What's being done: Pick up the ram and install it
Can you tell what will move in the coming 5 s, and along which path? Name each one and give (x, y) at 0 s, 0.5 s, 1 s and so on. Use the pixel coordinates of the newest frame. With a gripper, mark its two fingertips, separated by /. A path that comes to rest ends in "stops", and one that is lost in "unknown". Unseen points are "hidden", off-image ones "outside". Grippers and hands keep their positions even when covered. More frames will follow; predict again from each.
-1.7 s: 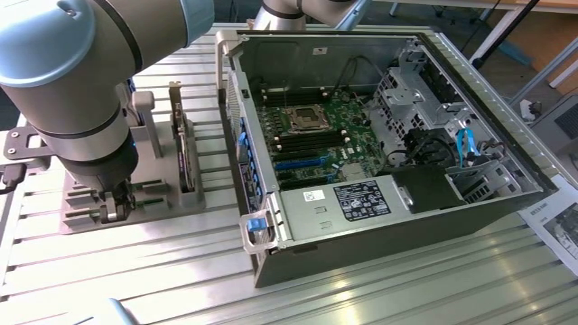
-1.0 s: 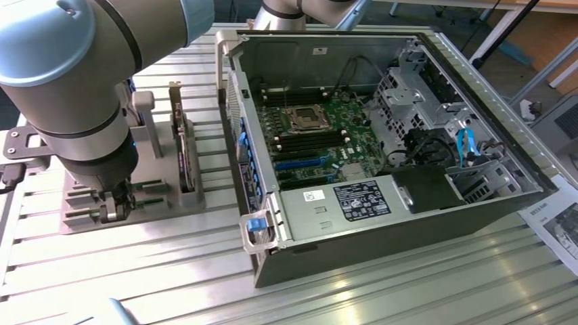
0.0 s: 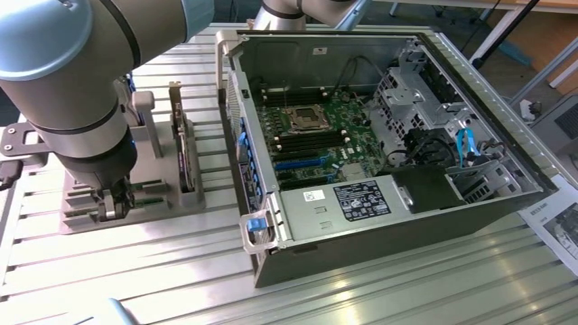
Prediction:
green RAM stick: (115, 209) (114, 207) (113, 205) (113, 203) (111, 202) (110, 200) (108, 197) (107, 195) (104, 191) (101, 187) (96, 181)
black two-finger gripper: (122, 207)/(122, 203) (121, 205)/(121, 201) (121, 203)/(121, 200) (120, 202)/(120, 198) (119, 200)/(119, 196) (117, 198)/(117, 194) (116, 195)/(116, 192) (114, 193)/(114, 189) (111, 190)/(111, 186) (109, 185)/(109, 181) (105, 179)/(105, 175)

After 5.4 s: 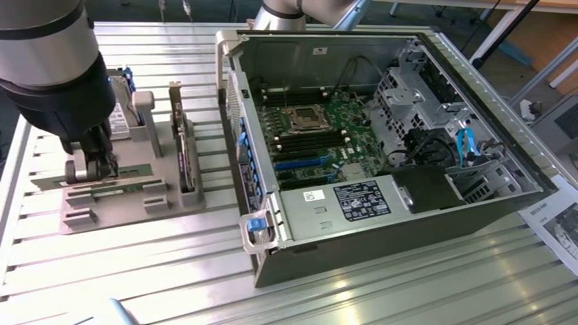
green RAM stick: (93, 178) (91, 175) (88, 171) (87, 168) (83, 163) (78, 157) (73, 150) (68, 143) (63, 136) (60, 132) (59, 130)
black two-finger gripper: (103, 175)/(103, 172) (102, 172)/(102, 168) (99, 168)/(99, 164) (98, 166)/(98, 162) (95, 161)/(95, 157) (92, 155)/(92, 151) (88, 147)/(88, 144) (84, 140)/(84, 136) (80, 133)/(80, 128) (78, 128)/(78, 124) (77, 126)/(77, 121)

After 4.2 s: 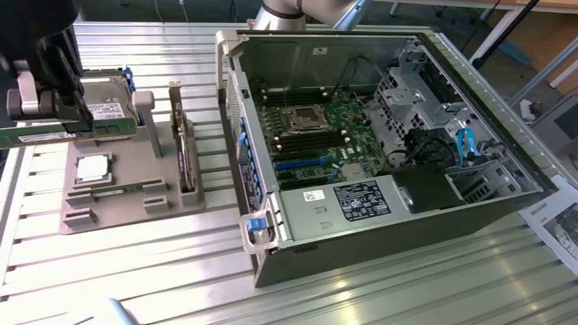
green RAM stick: (61, 134) (59, 131) (58, 129) (57, 127) (60, 125) (69, 124) (81, 123) (95, 121) (110, 120) (122, 118) (135, 117)
black two-finger gripper: (79, 130)/(79, 125) (77, 127)/(77, 123) (76, 125)/(76, 120) (75, 122)/(75, 118) (78, 121)/(78, 116) (87, 120)/(87, 116) (99, 119)/(99, 115) (114, 118)/(114, 113) (129, 116)/(129, 112) (140, 115)/(140, 111) (154, 113)/(154, 109)

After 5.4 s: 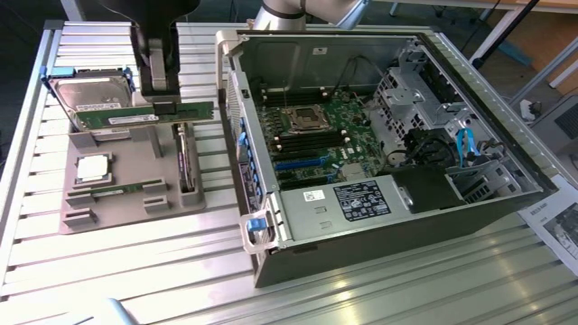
green RAM stick: (146, 116) (159, 114) (173, 113) (186, 111) (200, 109) (215, 107) (230, 105) (245, 104) (261, 102) (276, 101) (291, 100)
black two-finger gripper: (164, 112)/(164, 107) (177, 111)/(177, 106) (191, 109)/(191, 105) (204, 107)/(204, 103) (218, 105)/(218, 102) (233, 104)/(233, 100) (247, 102)/(247, 99) (262, 101)/(262, 97) (278, 100)/(278, 96) (293, 99)/(293, 95) (307, 98)/(307, 95)

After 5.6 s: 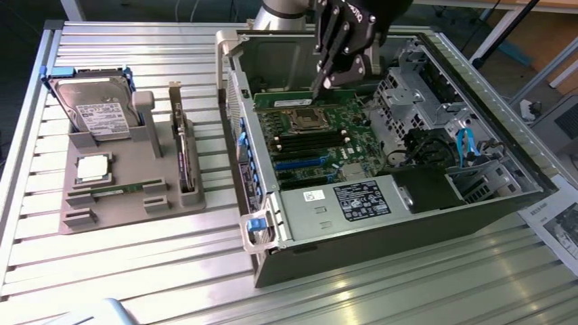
green RAM stick: (305, 99) (316, 98) (325, 97) (332, 97) (340, 97) (347, 97) (350, 97) stops
black two-finger gripper: (322, 97)/(322, 94) (332, 96)/(332, 93) (341, 96)/(341, 92) (348, 95)/(348, 92) (356, 95)/(355, 92) (364, 95)/(363, 91) (367, 95)/(366, 91) stops

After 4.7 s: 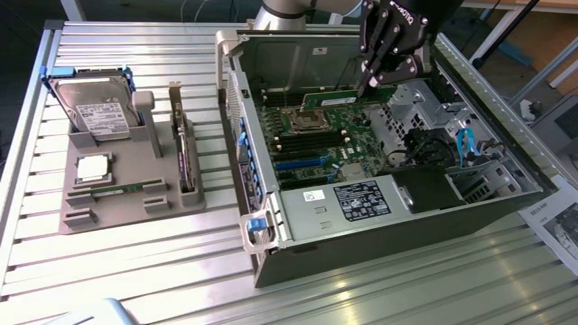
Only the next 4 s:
green RAM stick: (349, 98) (354, 98) (357, 97) (355, 95) (351, 89) (348, 87) (346, 89) (344, 95) (343, 98)
black two-finger gripper: (366, 97)/(365, 93) (371, 95)/(370, 92) (373, 94)/(372, 91) (371, 92)/(370, 88) (367, 87)/(367, 83) (364, 84)/(363, 80) (362, 87)/(361, 83) (360, 93)/(359, 89) (359, 97)/(358, 93)

